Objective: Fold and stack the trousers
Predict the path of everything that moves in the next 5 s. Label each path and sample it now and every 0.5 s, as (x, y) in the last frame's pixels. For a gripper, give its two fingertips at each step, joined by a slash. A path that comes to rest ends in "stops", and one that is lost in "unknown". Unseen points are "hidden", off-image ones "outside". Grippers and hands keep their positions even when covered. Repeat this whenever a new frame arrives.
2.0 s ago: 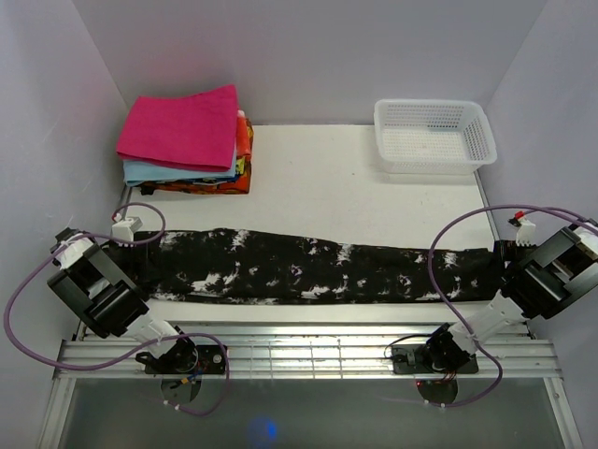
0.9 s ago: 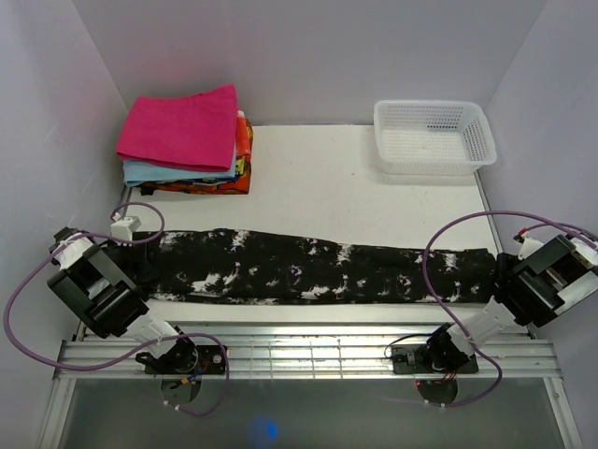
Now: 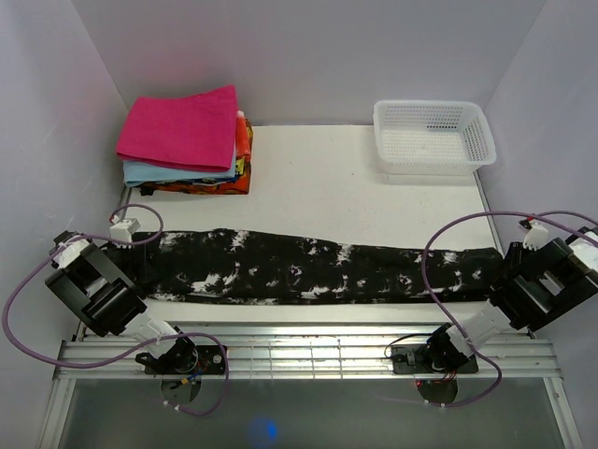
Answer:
robot's left gripper: (139, 274)/(159, 276) (109, 265)/(132, 264) (121, 292)/(142, 289) (127, 294)/(143, 286) (124, 293)/(134, 281) (131, 283)/(131, 283) (116, 227)/(116, 227) (129, 272)/(129, 272) (123, 277)/(123, 277) (116, 277)/(116, 277) (121, 281)/(121, 281)
robot's right gripper: (489, 280)/(491, 280) (492, 287)/(494, 287) (492, 289)/(495, 289) (493, 290)/(495, 289) (493, 290)/(495, 289) (493, 289)/(495, 289) (492, 253)/(494, 253) (483, 271)/(486, 271) (484, 285)/(486, 285) (479, 296)/(481, 296) (480, 303)/(482, 304)

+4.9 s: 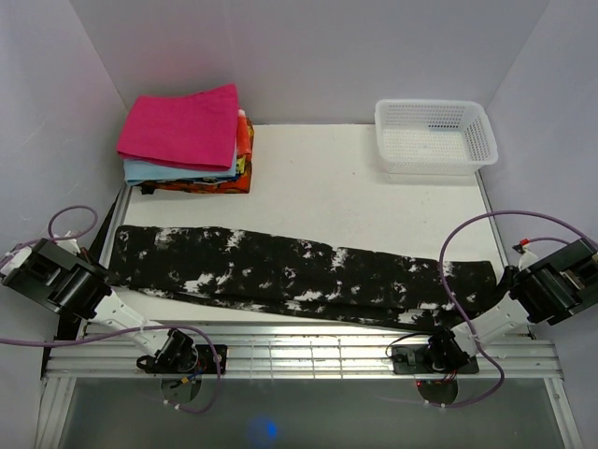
black and white tie-dye trousers: (299, 277) (300, 267) (301, 252) (301, 251) (297, 255) (295, 256) (296, 257) (298, 258) (299, 259) (302, 259) (302, 268)
robot's left gripper: (118, 280)/(118, 280) (133, 282)/(133, 282) (129, 274)/(129, 274) (107, 242)/(107, 242) (124, 275)/(124, 275) (89, 270)/(110, 262) (128, 224)/(146, 224) (168, 270)/(182, 271) (166, 202)/(183, 213) (208, 232)/(209, 233) (209, 247)/(209, 247)
robot's right gripper: (481, 304)/(483, 304) (474, 282)/(476, 283) (474, 244)/(477, 244) (484, 233)/(487, 232) (477, 276)/(480, 275) (491, 259)/(517, 255) (446, 241)/(460, 235) (449, 264)/(460, 258) (377, 212)/(390, 193) (300, 208)/(309, 191) (261, 219)/(267, 207)

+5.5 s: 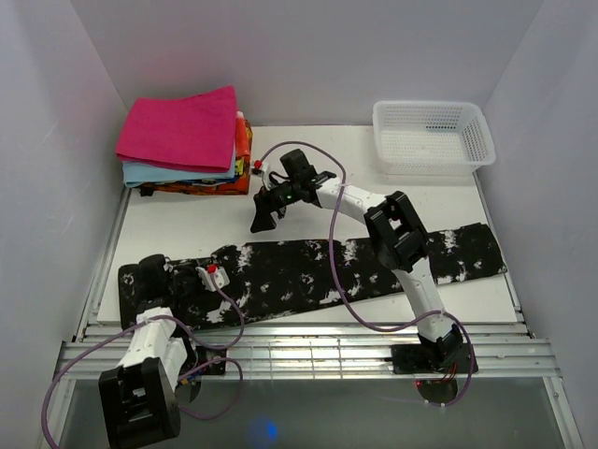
black and white tie-dye trousers: (302, 277) (302, 274) (307, 277) (308, 278) (308, 278) (308, 277) (307, 275) (306, 274) (306, 274) (307, 271) (294, 263)
robot's left gripper: (210, 261)/(210, 261) (208, 251)/(208, 251) (178, 198)/(195, 214) (210, 232)/(223, 236) (234, 243)/(246, 248) (244, 250)/(244, 250) (233, 224)/(233, 224) (218, 203)/(235, 210) (179, 227)/(198, 234) (179, 286)/(194, 287) (159, 260)/(174, 260)
robot's right gripper: (250, 231)/(256, 216) (254, 254)/(254, 252) (265, 259)/(265, 258) (260, 256)/(260, 256) (264, 259)/(264, 259) (264, 259)/(264, 256) (260, 260)/(262, 238) (253, 264)/(253, 238) (298, 235)/(306, 208) (379, 284)/(395, 268) (391, 266)/(411, 255)

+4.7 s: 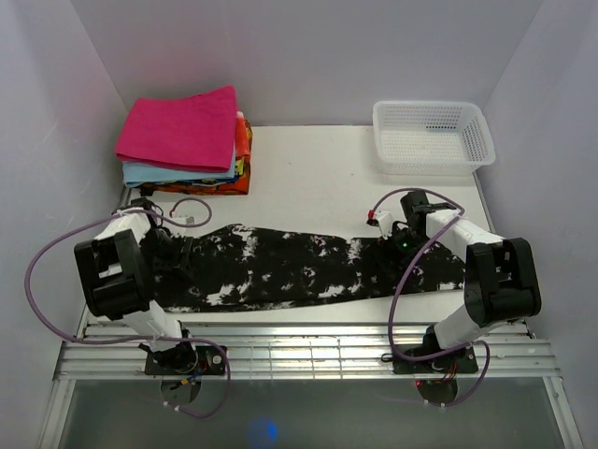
black and white tie-dye trousers: (308, 268) (287, 261) (285, 261) (285, 261) (318, 257) (315, 255) (296, 255) (286, 256) stops
robot's left gripper: (177, 279)/(192, 279) (152, 259)/(168, 260) (150, 259)/(167, 260) (153, 258)/(169, 259) (158, 253)/(177, 252) (169, 248)/(188, 246) (178, 264)/(195, 260) (179, 268)/(195, 262) (179, 269)/(196, 263) (179, 269)/(196, 263) (206, 224)/(222, 226)
robot's right gripper: (379, 282)/(396, 267) (410, 253)/(434, 244) (456, 266)/(481, 268) (449, 270)/(461, 272) (499, 247)/(500, 247) (450, 234)/(451, 234) (371, 233)/(372, 232) (336, 240)/(336, 240) (318, 255)/(324, 255) (301, 258)/(312, 256) (358, 224)/(368, 222)

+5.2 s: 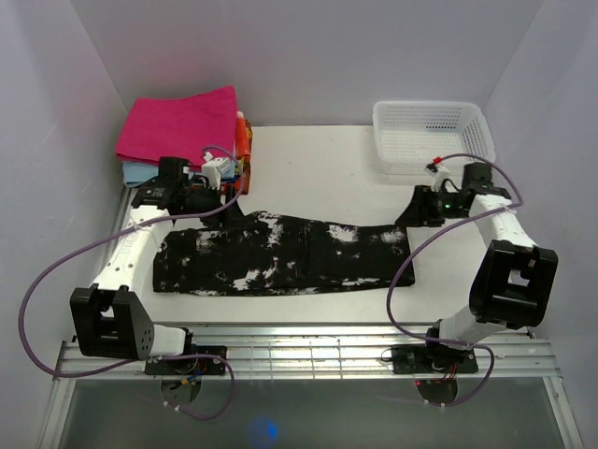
black and white tie-dye trousers: (284, 256) (284, 256) (284, 256) (284, 256) (283, 256) (281, 255) (279, 254) (282, 253) (311, 246) (313, 241) (307, 241)
robot's left gripper: (235, 222)/(249, 225) (292, 241)/(306, 244) (295, 250)/(313, 250) (307, 251)/(307, 251) (299, 256)/(299, 256) (292, 259)/(292, 259) (289, 260)/(289, 260) (281, 252)/(297, 254) (207, 217)/(229, 216) (194, 253)/(206, 248) (211, 262)/(212, 262)
robot's right gripper: (393, 223)/(405, 223) (413, 248)/(427, 252) (411, 253)/(425, 258) (408, 258)/(423, 264) (407, 258)/(422, 264) (404, 258)/(418, 264) (395, 259)/(404, 266) (395, 265)/(395, 265) (430, 242)/(431, 243) (429, 213)/(429, 213) (385, 203)/(385, 203)

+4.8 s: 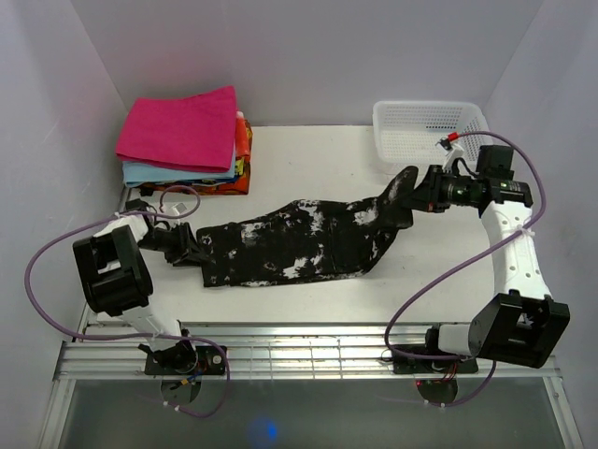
black and white tie-dye trousers: (310, 239) (303, 243) (301, 248) (294, 251) (292, 253) (291, 253) (290, 254) (285, 252) stops
robot's left gripper: (202, 263)/(208, 259) (234, 262)/(234, 262) (243, 263)/(243, 263) (245, 263)/(245, 263) (245, 263)/(245, 263) (245, 263)/(245, 263) (244, 263)/(244, 263) (227, 259)/(236, 254) (190, 251)/(203, 242) (214, 241)/(222, 239) (233, 256)/(233, 256)
robot's right gripper: (399, 202)/(399, 202) (348, 206)/(348, 206) (300, 223)/(300, 223) (265, 236)/(265, 236) (254, 244)/(255, 244) (248, 251)/(248, 251) (242, 253)/(243, 253) (236, 255)/(236, 255) (219, 252)/(236, 255) (280, 217)/(290, 206) (337, 272)/(341, 270)

